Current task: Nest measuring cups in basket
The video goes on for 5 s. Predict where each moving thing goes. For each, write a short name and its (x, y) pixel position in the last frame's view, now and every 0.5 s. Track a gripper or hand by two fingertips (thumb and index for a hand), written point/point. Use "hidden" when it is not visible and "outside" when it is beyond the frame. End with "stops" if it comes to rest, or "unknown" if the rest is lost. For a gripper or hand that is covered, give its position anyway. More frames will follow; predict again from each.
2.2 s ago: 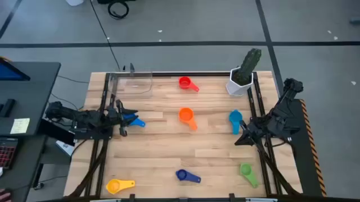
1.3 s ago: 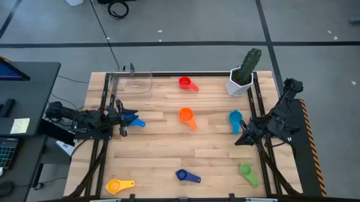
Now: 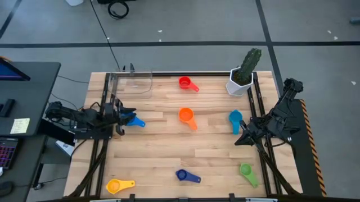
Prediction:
robot's left gripper: (137, 109)/(137, 114) (131, 103)/(132, 108) (128, 104)/(129, 109) (139, 106)/(141, 111) (152, 108)/(154, 113) (164, 118)/(166, 123) (179, 123)/(179, 127) (184, 118)/(183, 122) (184, 118)/(183, 122) (184, 119)/(183, 123) (185, 121)/(184, 124)

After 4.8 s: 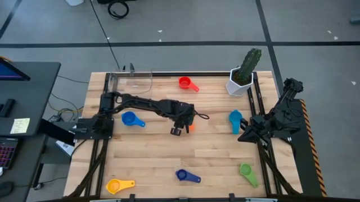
robot's left gripper: (185, 120)/(184, 124) (184, 124)/(184, 125) (184, 131)/(184, 131) (184, 131)/(184, 133) (185, 126)/(185, 128) (161, 116)/(162, 118) (137, 116)/(139, 117) (127, 120)/(127, 120) (127, 123)/(127, 123) stops
robot's right gripper: (238, 140)/(238, 140) (238, 140)/(238, 140) (238, 140)/(238, 140) (238, 140)/(238, 140) (236, 137)/(236, 136) (233, 126)/(233, 125) (237, 106)/(237, 105) (233, 103)/(234, 102) (217, 106)/(217, 105) (202, 112)/(202, 112) (200, 113)/(200, 112)

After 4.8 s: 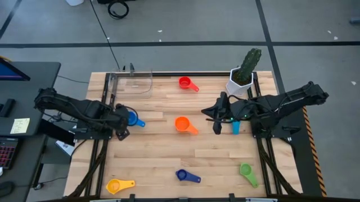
robot's left gripper: (124, 124)/(125, 125) (128, 124)/(128, 125) (128, 123)/(129, 123) (128, 125)/(128, 126) (131, 129)/(131, 129) (130, 126)/(132, 129) (129, 123)/(131, 127) (128, 121)/(130, 125) (129, 122)/(130, 126) (130, 123)/(131, 126) (135, 124)/(135, 124)

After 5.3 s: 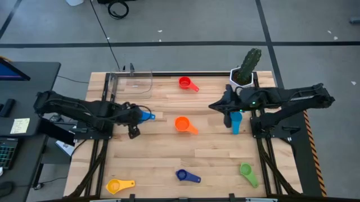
bright blue measuring cup: (142, 116) (168, 118) (184, 121) (187, 124) stops
robot's left gripper: (140, 121)/(141, 122) (166, 125)/(166, 126) (183, 124)/(183, 124) (184, 129)/(184, 129) (183, 130)/(183, 131) (184, 128)/(184, 131) (176, 135)/(176, 138) (180, 143)/(180, 143) (181, 141)/(181, 142) (185, 140)/(186, 140) (187, 137)/(187, 137)
robot's right gripper: (209, 107)/(209, 106) (223, 106)/(223, 106) (227, 110)/(228, 110) (228, 111)/(228, 111) (228, 111)/(228, 111) (228, 111)/(228, 111) (221, 113)/(221, 113) (215, 118)/(215, 118) (208, 120)/(208, 120) (203, 121)/(203, 121) (199, 127)/(199, 127)

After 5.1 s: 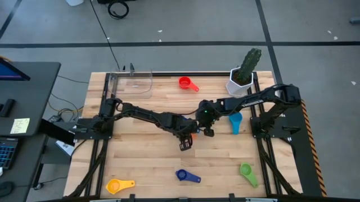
human hand: outside outside outside outside outside outside outside (169, 201)/(166, 194) (175, 200)/(172, 193) (176, 199)/(173, 190) (176, 198)/(173, 189)
robot's left gripper: (188, 136)/(188, 136) (187, 131)/(188, 132) (176, 123)/(176, 123) (172, 101)/(172, 101) (175, 92)/(175, 92) (171, 78)/(171, 78) (175, 68)/(175, 69) (181, 78)/(181, 80) (185, 83)/(184, 87) stops
robot's right gripper: (198, 128)/(198, 128) (198, 128)/(198, 128) (206, 115)/(206, 115) (216, 105)/(216, 104) (216, 104)/(216, 103) (209, 89)/(209, 88) (202, 88)/(202, 88) stops

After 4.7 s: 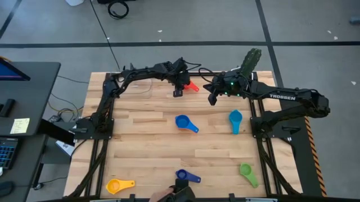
red measuring cup: (188, 84) (188, 84) (188, 85) (186, 89) (182, 97) (184, 105) (186, 114) (188, 123) stops
robot's left gripper: (185, 84)/(185, 88) (185, 86)/(184, 90) (185, 89)/(185, 89) (182, 89)/(182, 89) (177, 101)/(177, 101) (186, 120)/(186, 120) (186, 124)/(186, 124) (183, 125)/(183, 125) (182, 124)/(182, 127) (181, 123)/(181, 126) (188, 113)/(189, 117)
robot's right gripper: (203, 86)/(203, 86) (203, 86)/(203, 86) (203, 86)/(203, 86) (204, 85)/(205, 85) (219, 87)/(219, 87) (224, 87)/(224, 87) (224, 88)/(224, 88) (224, 88)/(224, 88) (224, 88)/(224, 88) (224, 88)/(224, 88) (234, 97)/(234, 97)

